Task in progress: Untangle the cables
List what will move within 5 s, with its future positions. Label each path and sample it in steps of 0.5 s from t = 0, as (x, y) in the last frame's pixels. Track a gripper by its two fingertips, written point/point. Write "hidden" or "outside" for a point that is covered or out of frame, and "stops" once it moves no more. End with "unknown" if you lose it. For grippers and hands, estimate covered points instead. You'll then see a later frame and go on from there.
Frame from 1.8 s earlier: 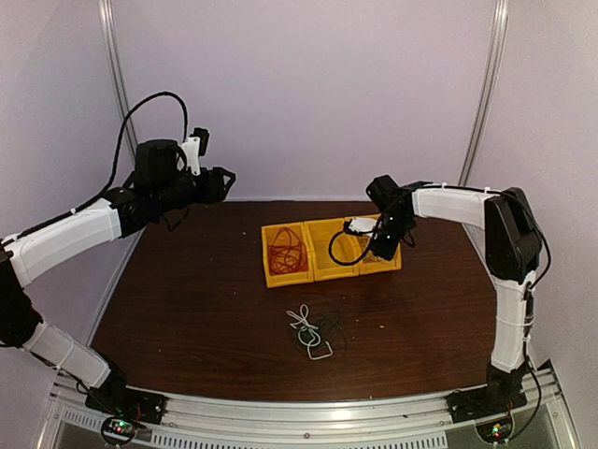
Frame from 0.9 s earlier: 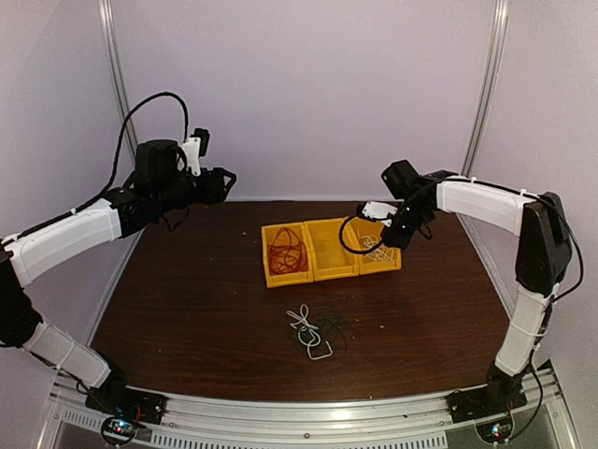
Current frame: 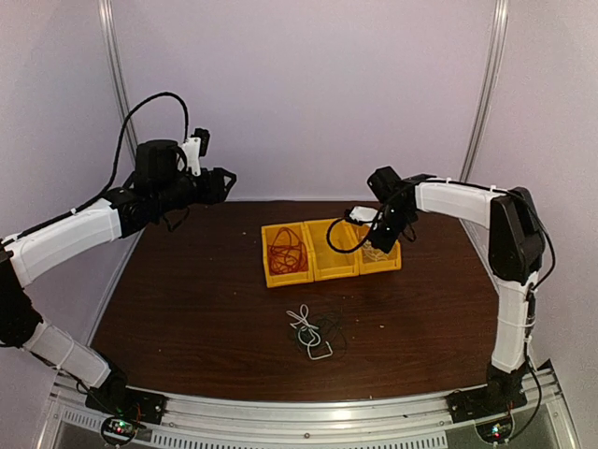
white cable: (308, 332) (308, 332) (308, 332) (308, 332) (308, 332) (308, 332) (308, 334) (307, 333) (308, 334) (310, 271) (284, 236)
dark green cable: (325, 331) (325, 331) (325, 331) (325, 331) (325, 331) (325, 331) (325, 331) (325, 331) (325, 331) (357, 278) (374, 313)
dark green cable: (318, 331) (318, 331) (318, 331) (318, 331) (318, 331) (318, 331) (318, 331) (318, 331) (318, 331) (338, 278) (360, 306)
robot's left gripper: (216, 177)/(235, 178) (217, 178)/(236, 179) (234, 188)/(250, 191) (265, 284)/(275, 294) (271, 298)/(281, 314) (298, 300)/(303, 313) (301, 306)/(305, 323) (290, 312)/(293, 329) (292, 315)/(293, 320) (276, 266)/(276, 266) (230, 201)/(231, 201)
robot's right gripper: (376, 247)/(376, 246) (372, 257)/(375, 252) (385, 253)/(391, 242) (351, 318)/(349, 301) (341, 348)/(336, 328) (341, 352)/(337, 332) (340, 354)/(335, 335) (335, 342)/(335, 341) (335, 341)/(335, 340) (410, 295)/(410, 295) (447, 308)/(447, 308)

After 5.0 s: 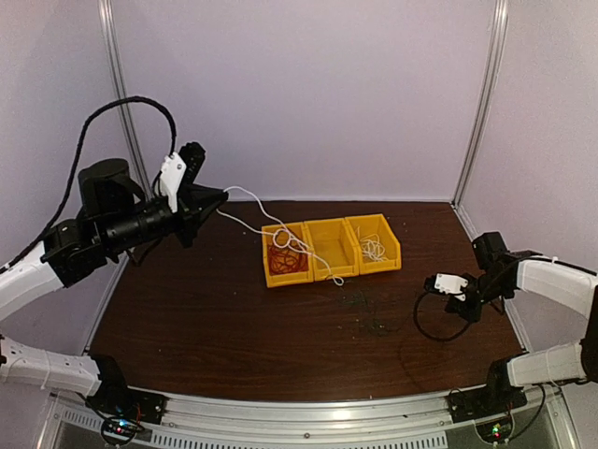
white cable: (282, 234) (190, 159) (268, 247) (296, 268) (298, 269) (298, 269) (299, 267) (297, 266) (289, 268) (287, 270) (269, 262)
dark green cable: (376, 316) (409, 307) (418, 316) stops
dark green cable: (362, 309) (388, 303) stops
robot's left gripper: (225, 194)/(225, 194) (172, 130)/(172, 130) (247, 228)/(247, 228) (279, 247)/(279, 247) (283, 242)/(283, 242) (286, 242)/(286, 242) (284, 240)/(284, 240) (282, 238)/(282, 238) (258, 219)/(259, 219) (206, 199)/(206, 199) (182, 200)/(182, 200)
robot's right gripper: (447, 310)/(447, 310) (452, 319)/(453, 312) (438, 279)/(441, 252) (355, 258)/(354, 233) (329, 272)/(325, 245) (304, 279)/(299, 254) (305, 282)/(292, 262) (297, 272)/(282, 256) (294, 314)/(288, 311) (318, 340)/(312, 335) (338, 336)/(338, 336)

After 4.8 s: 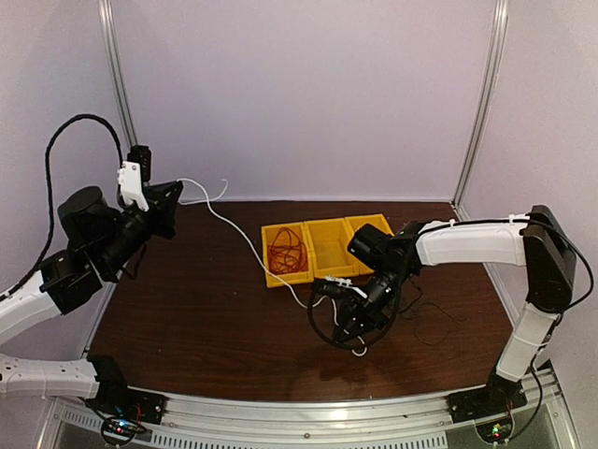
white cable: (267, 263) (271, 260) (272, 268) (271, 280) (237, 278) (185, 261) (207, 257) (230, 252) (205, 276) (198, 278) (198, 281)
robot's left gripper: (180, 184)/(180, 184) (171, 208)/(171, 208) (172, 212)/(172, 212) (170, 231)/(170, 231) (159, 231)/(159, 231) (175, 230)/(175, 230) (208, 201)/(208, 201) (205, 212)/(205, 212) (181, 260)/(181, 260) (172, 265)/(173, 265) (171, 266)/(171, 266)
robot's right gripper: (334, 344)/(334, 343) (366, 323)/(366, 323) (385, 323)/(385, 319) (381, 322)/(381, 321) (390, 310)/(390, 310) (407, 294)/(408, 291) (358, 265)/(359, 248) (271, 295)/(274, 277) (236, 317)/(238, 300) (213, 315)/(218, 298) (203, 300)/(204, 298)

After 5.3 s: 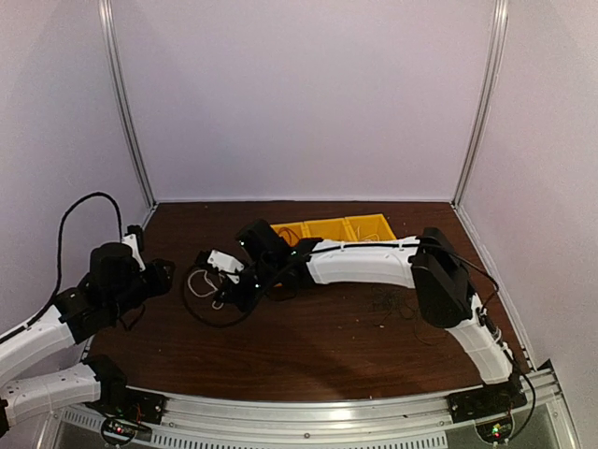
white cable: (206, 285) (270, 213) (358, 167) (367, 213) (369, 230) (371, 243) stops
robot's left gripper: (160, 268)/(173, 264) (173, 230)/(195, 228) (213, 183)/(234, 184) (198, 181)/(220, 183) (198, 180)/(220, 182) (198, 179)/(219, 181) (199, 179)/(220, 182) (204, 180)/(225, 183) (254, 209)/(268, 217) (306, 251)/(318, 264) (308, 264)/(321, 276)
robot's right gripper: (218, 297)/(218, 296) (294, 194)/(294, 194) (361, 153)/(361, 152) (373, 189)/(374, 189) (371, 218)/(371, 218) (370, 241)/(370, 240) (371, 245)/(375, 242) (396, 232)/(407, 224) (458, 278)/(467, 267) (469, 334)/(471, 316) (456, 320)/(457, 313)

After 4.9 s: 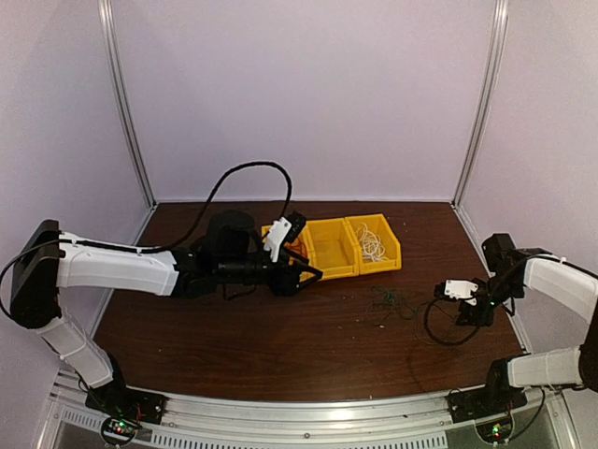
dark green cable: (422, 317) (396, 294) (364, 258) (377, 200) (377, 206) (379, 207) (394, 175) (419, 118) (392, 170) (377, 183) (357, 194)
dark green cable: (387, 303) (378, 305) (341, 308) (354, 294) (365, 323) (357, 330) (357, 324) (345, 325) (316, 337) stops
robot's left gripper: (309, 263)/(321, 276) (310, 283)/(321, 303) (334, 257)/(350, 283) (342, 281)/(347, 285) (320, 302)/(329, 310) (354, 277)/(377, 309) (364, 299)/(371, 305) (351, 322)/(351, 322) (324, 304)/(333, 312) (295, 301)/(315, 322) (262, 249)/(293, 272)
robot's right gripper: (457, 323)/(459, 311) (416, 283)/(416, 283) (375, 215)/(375, 214) (388, 142)/(388, 142) (413, 98)/(413, 98) (394, 148)/(394, 147) (403, 128)/(403, 128) (457, 37)/(457, 37) (419, 86)/(419, 86) (397, 128)/(397, 128) (371, 136)/(372, 136)

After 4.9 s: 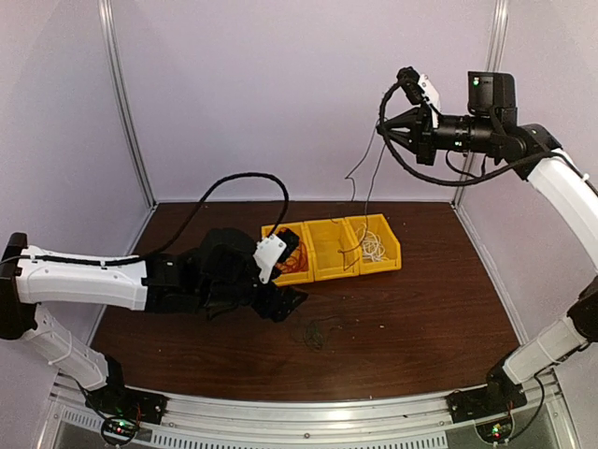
dark green cable: (362, 196) (344, 187) (331, 226) (329, 237) (328, 247) (331, 249) stops
robot's left gripper: (279, 272)/(305, 295) (207, 176)/(247, 183) (179, 181)/(218, 187) (174, 174)/(213, 180) (176, 174)/(214, 180) (178, 174)/(216, 181) (180, 174)/(218, 181) (227, 196)/(250, 207) (231, 260)/(253, 266) (245, 307)/(263, 309) (280, 328)/(295, 328)
robot's right gripper: (379, 130)/(379, 129) (357, 143)/(358, 143) (340, 183)/(340, 183) (334, 217)/(334, 217) (330, 240)/(330, 239) (330, 245)/(333, 242) (339, 238)/(348, 228) (370, 252)/(377, 239) (349, 309)/(349, 294) (312, 309)/(312, 299) (348, 296)/(349, 284)

